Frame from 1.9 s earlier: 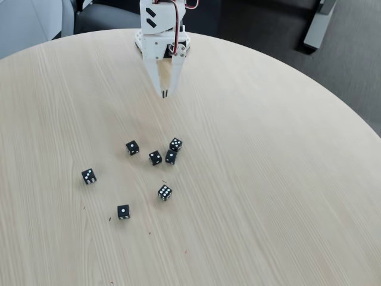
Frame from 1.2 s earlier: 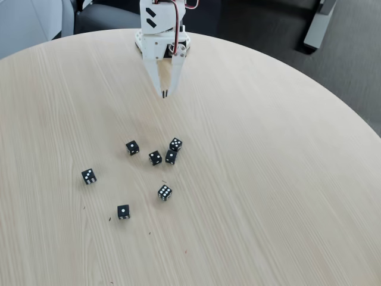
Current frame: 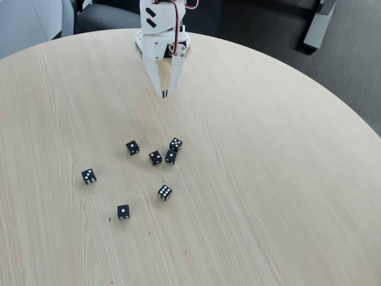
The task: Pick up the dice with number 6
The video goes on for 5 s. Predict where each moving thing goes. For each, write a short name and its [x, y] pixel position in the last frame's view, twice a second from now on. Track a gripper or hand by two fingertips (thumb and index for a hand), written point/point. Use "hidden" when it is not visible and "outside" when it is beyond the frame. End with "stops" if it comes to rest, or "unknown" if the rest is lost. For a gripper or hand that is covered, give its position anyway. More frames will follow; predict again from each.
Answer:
white robot gripper: [163, 97]/[167, 97] [164, 99]/[176, 101] [165, 120]/[193, 130] [165, 127]/[194, 141] [151, 148]/[183, 160] [134, 157]/[166, 171] [146, 160]/[182, 170] [159, 167]/[197, 175] [161, 176]/[196, 188] [161, 178]/[192, 195] [162, 176]/[187, 199]
operator's hand: outside outside outside outside [336, 259]/[305, 266] [327, 273]/[296, 277] outside outside outside [296, 278]/[266, 284] [301, 266]/[270, 266]

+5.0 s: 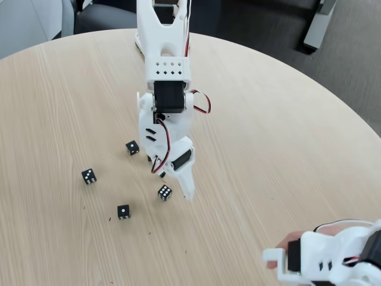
black die showing six: [165, 192] [164, 192] [163, 191] [159, 183] [161, 183] [168, 183] [167, 182] [166, 174] [164, 136] [163, 97] [162, 25]
white robot gripper: [162, 176]/[187, 199] [150, 176]/[174, 199] [141, 176]/[163, 198] [142, 176]/[159, 192] [146, 176]/[163, 192] [160, 177]/[180, 192] [161, 177]/[177, 189] [161, 170]/[175, 179] [159, 134]/[174, 140] [156, 98]/[173, 101] [153, 26]/[172, 28]
operator's hand: [301, 266]/[270, 266] [301, 275]/[271, 276] [302, 281]/[273, 284] [306, 282]/[279, 285] outside outside outside outside outside outside outside

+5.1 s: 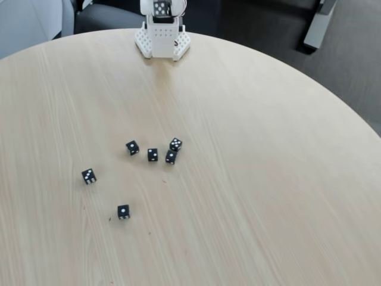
black die showing six: [161, 8] [167, 86] [167, 99] [166, 97] stops
white robot gripper: [152, 10]/[171, 11] [160, 88]/[174, 88] [161, 99]/[174, 99] [160, 98]/[173, 98] stops

